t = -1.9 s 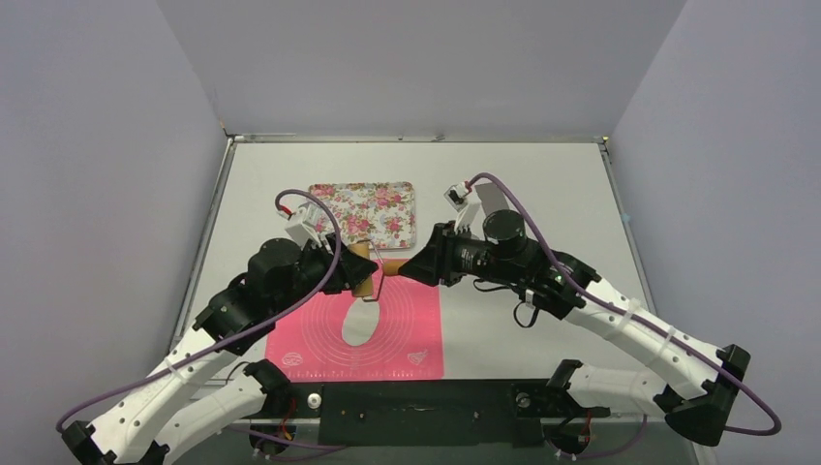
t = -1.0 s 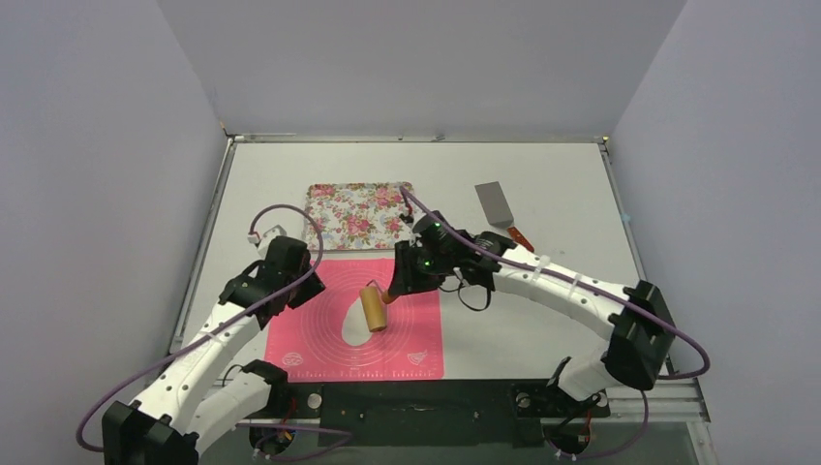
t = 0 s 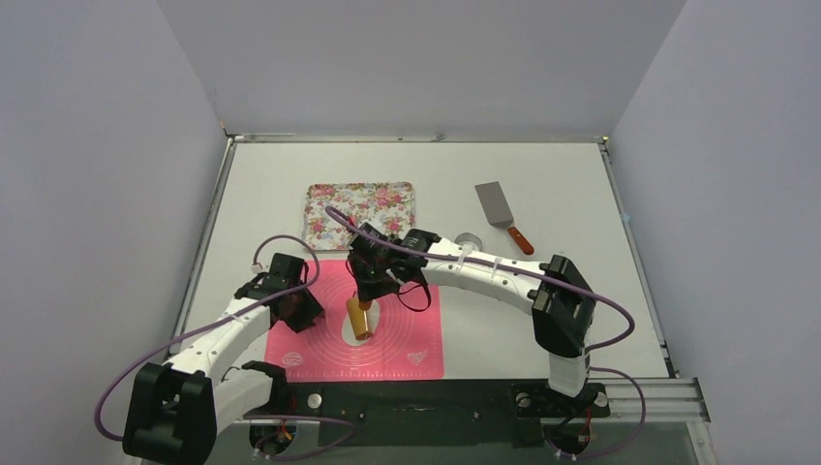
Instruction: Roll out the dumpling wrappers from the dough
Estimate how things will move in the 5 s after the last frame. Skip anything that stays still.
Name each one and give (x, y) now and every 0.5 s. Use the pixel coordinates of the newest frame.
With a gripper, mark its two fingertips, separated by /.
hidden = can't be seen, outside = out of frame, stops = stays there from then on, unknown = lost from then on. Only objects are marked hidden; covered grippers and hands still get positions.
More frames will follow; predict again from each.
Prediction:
wooden dough roller: (362, 312) (348, 315) (342, 317) (371, 313) (391, 311) (390, 313) (371, 320) (363, 320) (361, 319) (369, 322) (378, 318)
right gripper: (359, 298)/(369, 299) (346, 302)/(356, 304) (340, 304)/(350, 307) (370, 303)/(379, 305) (389, 302)/(398, 304) (388, 305)/(397, 306) (369, 308)/(380, 310) (360, 309)/(371, 309) (354, 307)/(364, 308) (360, 311)/(370, 308) (370, 310)/(380, 308)

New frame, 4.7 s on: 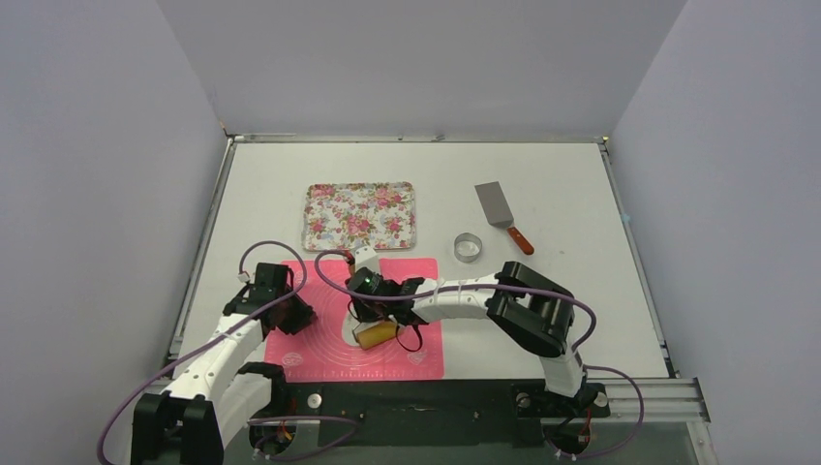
wooden dough roller: (373, 326) (380, 314) (386, 302) (381, 281) (374, 273) (382, 274) (389, 275) (395, 281) (402, 289) (414, 299) (419, 304)
left gripper: (316, 315)/(307, 325) (315, 317)/(306, 328) (315, 318)/(306, 328) (335, 287)/(329, 295) (354, 270)/(348, 276) (367, 276)/(362, 283) (376, 281)/(371, 287) (383, 285)/(376, 293) (390, 290)/(382, 300) (401, 297)/(392, 306) (404, 303)/(396, 312)
right gripper: (364, 317)/(375, 315) (373, 306)/(383, 304) (381, 294)/(391, 293) (378, 274)/(388, 273) (370, 264)/(380, 264) (376, 268)/(387, 269) (381, 271)/(392, 272) (400, 267)/(410, 271) (425, 261)/(432, 270) (431, 282)/(440, 289) (421, 303)/(434, 306)

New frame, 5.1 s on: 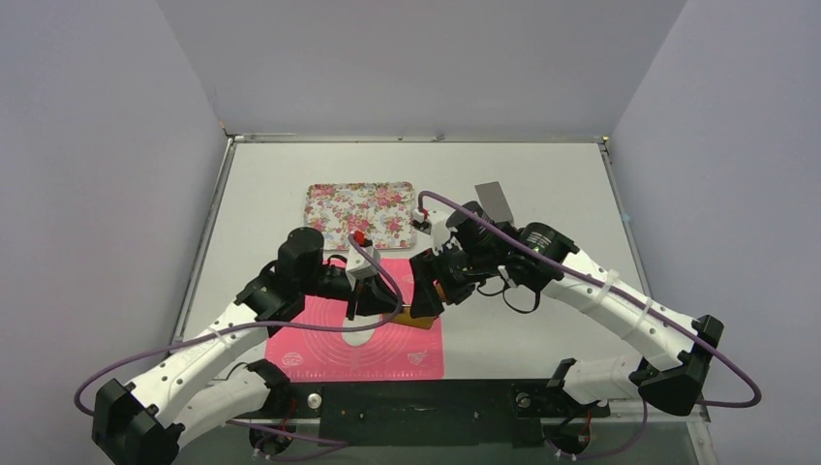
wooden dough roller: (421, 306) (420, 299) (419, 293) (419, 287) (395, 281) (366, 282) (363, 286) (363, 288) (362, 289) (363, 294) (368, 312)
left gripper: (405, 304)/(398, 313) (399, 296)/(392, 305) (393, 287)/(386, 296) (387, 278)/(380, 287) (353, 287)/(346, 297) (311, 309)/(303, 320) stops
right gripper: (418, 308)/(432, 311) (419, 299)/(432, 302) (420, 290)/(432, 294) (422, 281)/(432, 285) (395, 273)/(406, 276) (360, 272)/(371, 271) (356, 278)/(367, 275) (355, 281)/(367, 279) (355, 284)/(367, 282) (357, 293)/(368, 292) (363, 325)/(373, 324)

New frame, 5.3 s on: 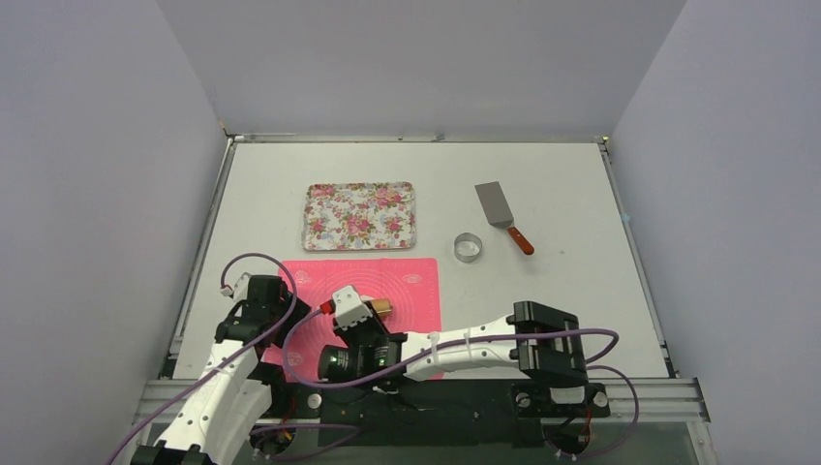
wooden dough roller: (367, 315) (368, 294) (367, 266) (414, 256) hidden hidden hidden hidden (366, 310) (362, 313) (361, 367)
left gripper: (310, 307)/(301, 320) (310, 307)/(301, 320) (310, 307)/(301, 320) (312, 291)/(304, 303) (328, 278)/(323, 290) (343, 273)/(339, 286) (329, 284)/(325, 296) (315, 295)/(311, 307) (305, 302)/(301, 313) stops
right gripper: (362, 330)/(372, 329) (366, 314)/(376, 314) (370, 281)/(380, 278) (411, 268)/(421, 269) (384, 277)/(391, 283) (346, 285)/(350, 294) (352, 289)/(358, 295) (358, 294)/(367, 296) (361, 298)/(371, 298) (356, 298)/(367, 297) (349, 340)/(362, 337)

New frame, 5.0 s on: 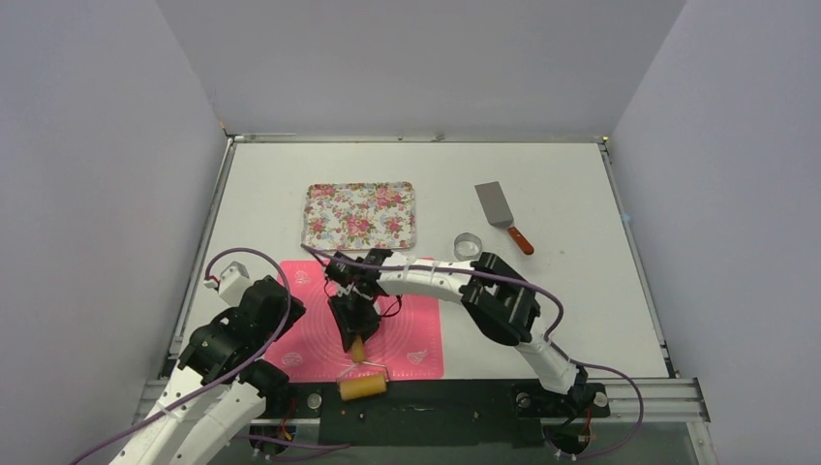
wooden dough roller: (361, 371) (376, 352) (367, 302) (360, 306) (362, 302) (365, 303) (363, 314) (362, 314) (363, 319) (367, 311) (361, 331)
right gripper: (349, 343)/(362, 340) (364, 325)/(377, 322) (359, 288)/(371, 288) (354, 294)/(365, 294) (356, 291)/(367, 291) (359, 294)/(370, 294) (358, 304)/(368, 305) (358, 304)/(368, 304) (358, 308)/(368, 309) (363, 297)/(373, 300) (355, 316)/(365, 318)

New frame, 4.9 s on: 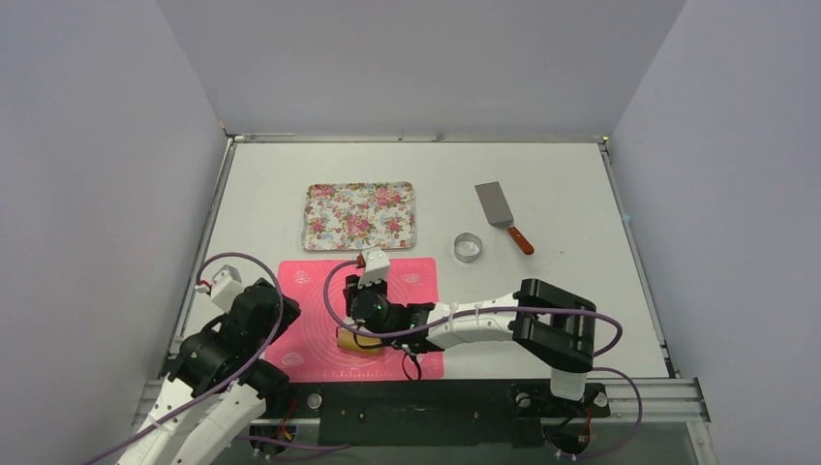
wooden dough roller: (361, 331) (362, 325) (362, 328) (373, 316) (391, 303) (400, 304) (404, 298) (394, 277) (384, 286) (383, 291) (387, 294)
left gripper: (298, 304)/(295, 316) (296, 303)/(295, 315) (294, 301)/(293, 314) (297, 291)/(296, 305) (300, 279)/(300, 294) (324, 276)/(321, 290) (353, 276)/(347, 287) (375, 282)/(368, 292) (373, 283)/(365, 296) (375, 288)/(368, 301) (381, 293)/(373, 305)
right gripper: (355, 317)/(366, 319) (354, 311)/(364, 312) (353, 314)/(363, 314) (368, 300)/(379, 302) (391, 284)/(402, 288) (402, 283)/(413, 287) (409, 273)/(419, 279) (404, 252)/(413, 260) (389, 260)/(399, 269) (386, 266)/(396, 274) (389, 270)/(400, 278)

